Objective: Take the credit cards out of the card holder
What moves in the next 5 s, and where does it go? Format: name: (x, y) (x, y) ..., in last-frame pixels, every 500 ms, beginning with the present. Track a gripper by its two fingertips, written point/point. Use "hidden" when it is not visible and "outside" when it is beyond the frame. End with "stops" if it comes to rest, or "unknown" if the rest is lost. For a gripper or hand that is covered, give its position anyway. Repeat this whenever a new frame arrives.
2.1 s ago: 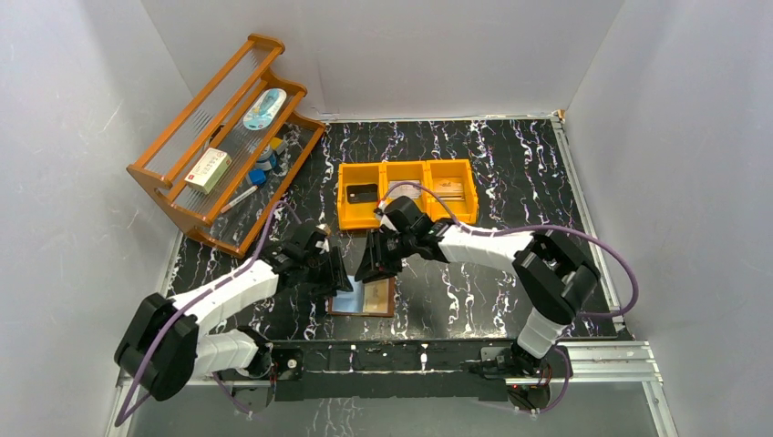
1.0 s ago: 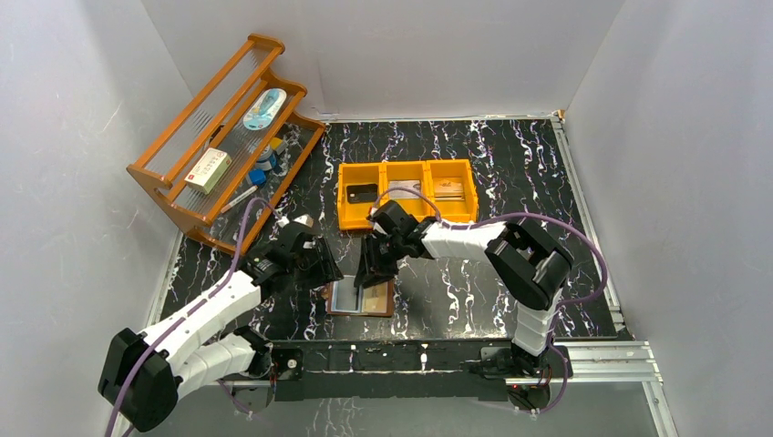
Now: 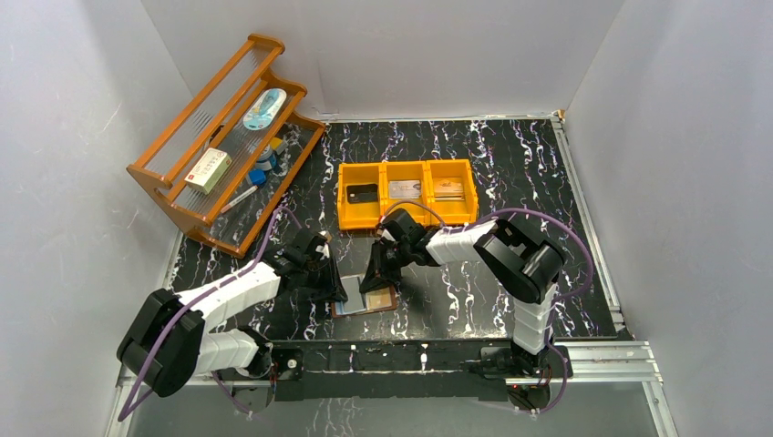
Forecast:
black card: (351, 293) (353, 293) (357, 293) (360, 293) (361, 293) (372, 287) (379, 284) (381, 271) (385, 247) (389, 224) (380, 209)
robot's left gripper: (342, 299)/(347, 297) (343, 299)/(345, 299) (343, 298)/(344, 298) (344, 298)/(345, 298) (346, 297)/(347, 297) (344, 296)/(345, 295) (350, 274)/(364, 270) (360, 290)/(367, 288) (365, 294)/(369, 292) (353, 286)/(364, 282) (322, 260)/(348, 252)
robot's right gripper: (360, 289)/(361, 290) (363, 290)/(363, 290) (369, 287)/(369, 287) (368, 288)/(373, 290) (368, 289)/(370, 290) (378, 280)/(378, 280) (381, 281)/(381, 281) (380, 281)/(381, 281) (378, 280)/(379, 281) (393, 265)/(393, 265) (393, 208)/(393, 208)

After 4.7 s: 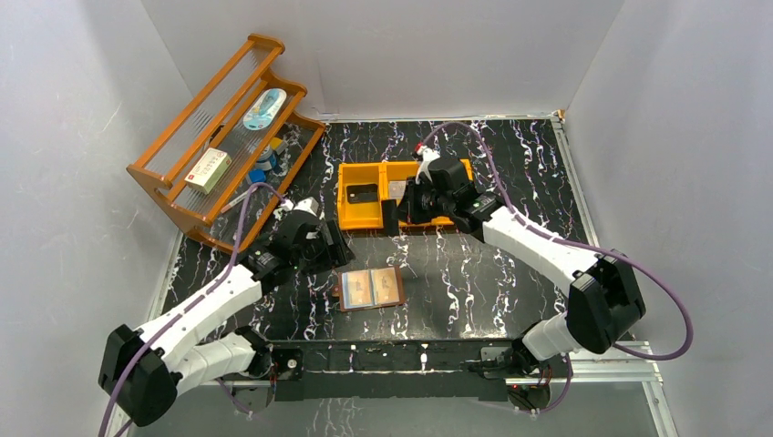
black card: (390, 216) (375, 205) (361, 196) hidden hidden hidden (368, 193) stops
robot's left gripper: (329, 263)/(353, 255) (297, 262)/(329, 248) (289, 265)/(322, 251) (287, 264)/(321, 250) (286, 265)/(320, 251) (300, 265)/(332, 252) (337, 267)/(358, 259) (356, 276)/(373, 269) (365, 287)/(382, 280) (366, 293)/(376, 287) (374, 289)/(377, 286)
robot's right gripper: (393, 215)/(393, 215) (369, 182)/(369, 182) (369, 185)/(369, 185) (366, 187)/(366, 187) (367, 200)/(368, 190) (364, 186)/(375, 175) (383, 262)/(392, 262) (385, 278)/(390, 279) (389, 285)/(395, 286) stops

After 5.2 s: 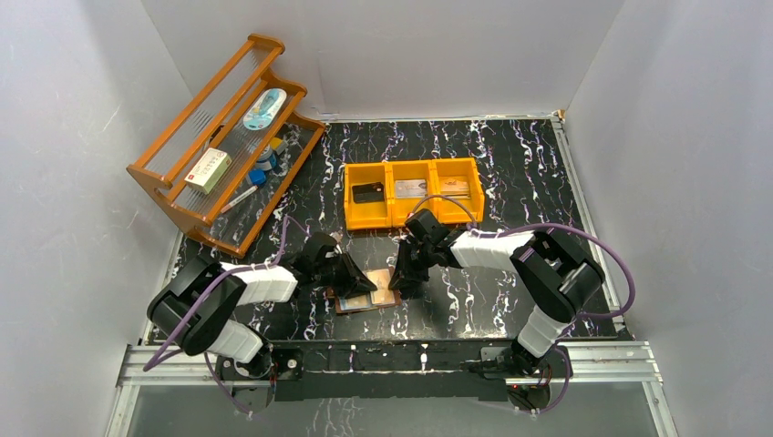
gold card: (380, 287) (377, 287) (375, 287) (370, 287) (365, 289) (364, 289) (364, 289) (362, 288) (356, 287) (356, 288) (350, 278)
robot's left gripper: (374, 289)/(376, 287) (370, 288)/(372, 286) (370, 287)/(371, 286) (363, 288)/(364, 288) (357, 289)/(358, 288) (359, 289)/(360, 288) (356, 291)/(359, 289) (358, 289)/(358, 288) (349, 286)/(350, 286) (359, 285)/(361, 283) (342, 267)/(343, 266)
robot's right gripper: (390, 287)/(390, 287) (388, 288)/(388, 288) (387, 288)/(387, 288) (384, 289)/(384, 289) (384, 289)/(384, 289) (377, 285)/(380, 285) (373, 290)/(375, 290) (374, 289)/(375, 289) (376, 288)/(378, 288) (376, 288)/(378, 288) (382, 279)/(389, 280)

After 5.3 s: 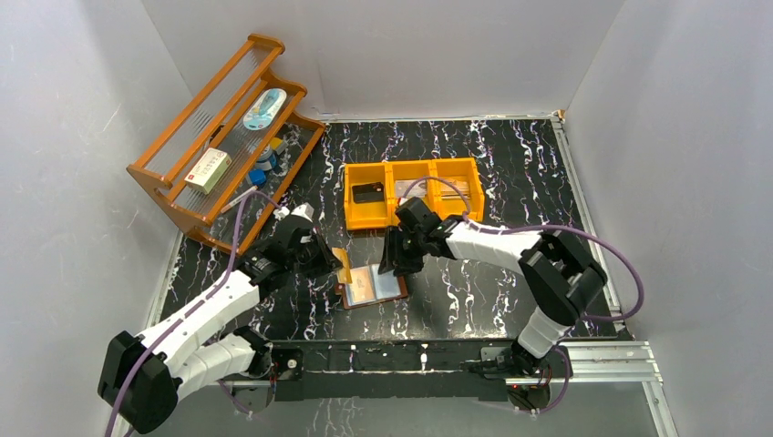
gold card: (342, 266) (351, 256) (370, 246) (377, 242) (377, 241) (384, 233) (425, 191) (452, 185) stops
robot's left gripper: (340, 264)/(341, 264) (349, 255)/(350, 255) (371, 242)/(372, 242) (375, 238)/(376, 238) (370, 241)/(371, 240) (345, 248)/(366, 239) (332, 252)/(357, 242) (329, 256)/(356, 246) (326, 255)/(353, 245) stops
robot's right gripper: (380, 270)/(394, 272) (398, 224)/(419, 229) (382, 229)/(393, 236) (376, 234)/(379, 237) (378, 238)/(378, 238) (388, 223)/(388, 223) (440, 179)/(440, 179) (461, 180)/(461, 180) (456, 171)/(456, 171) (455, 172)/(455, 172) (454, 179)/(455, 175)

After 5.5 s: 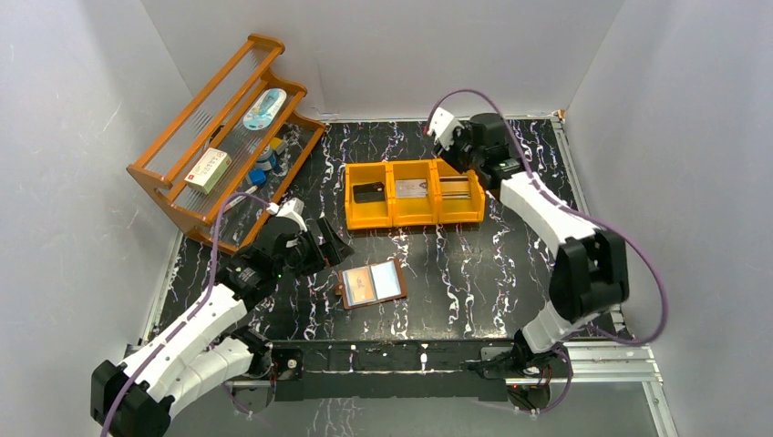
gold card with dark stripe: (360, 286) (360, 286) (359, 287) (359, 287) (360, 286) (368, 281) (372, 280) (372, 280) (372, 280) (374, 280) (379, 279)
robot's left gripper: (324, 260)/(352, 249) (329, 262)/(356, 251) (297, 271)/(324, 250) (276, 278)/(302, 253) (274, 278)/(300, 252) (288, 269)/(315, 248) (335, 265)/(357, 254) (347, 271)/(365, 259) (359, 263)/(369, 256) (367, 268)/(372, 265) (377, 267)/(384, 263)
robot's right gripper: (448, 155)/(457, 143) (389, 229)/(398, 230) (358, 276)/(380, 272) (348, 289)/(373, 279) (352, 288)/(373, 280) (361, 279)/(379, 278) (364, 275)/(378, 279) (364, 276)/(377, 279) (364, 275)/(377, 279) (363, 276)/(377, 280) (369, 273)/(391, 278)

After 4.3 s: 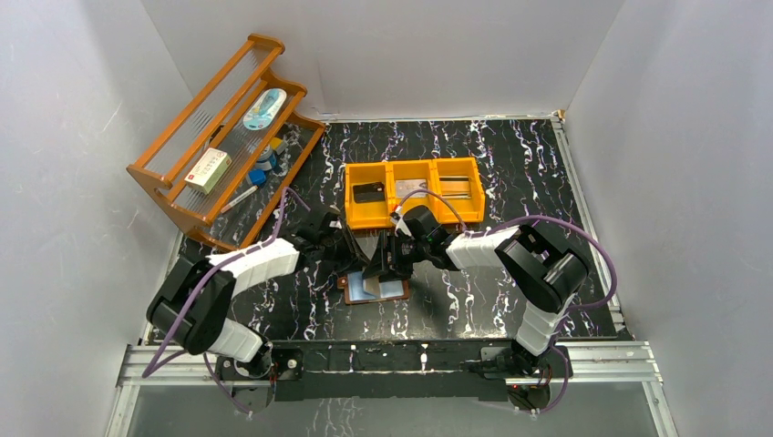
brown card holder: (377, 282) (377, 283) (377, 284) (376, 284) (375, 284) (373, 285) (372, 285) (371, 285) (367, 286) (362, 287) (360, 287)
gold card with dark stripe: (372, 280) (377, 279) (382, 279) (386, 281) (388, 282) (386, 282) (385, 282) (383, 282) (379, 283) (374, 284) (369, 284)
robot's left gripper: (364, 267)/(370, 263) (372, 266)/(377, 263) (384, 270)/(392, 265) (369, 266)/(381, 260) (375, 275)/(386, 269) (375, 284)/(382, 280) (379, 286)/(381, 284) (380, 284)/(381, 284) (374, 285)/(374, 285) (369, 286)/(370, 285) (365, 285)/(365, 284)
robot's right gripper: (364, 275)/(377, 279) (363, 276)/(381, 281) (379, 264)/(399, 268) (393, 272)/(399, 273) (396, 283)/(400, 284) (394, 284)/(397, 285) (392, 285)/(396, 286) (393, 285)/(396, 286) (390, 287)/(391, 287) stops

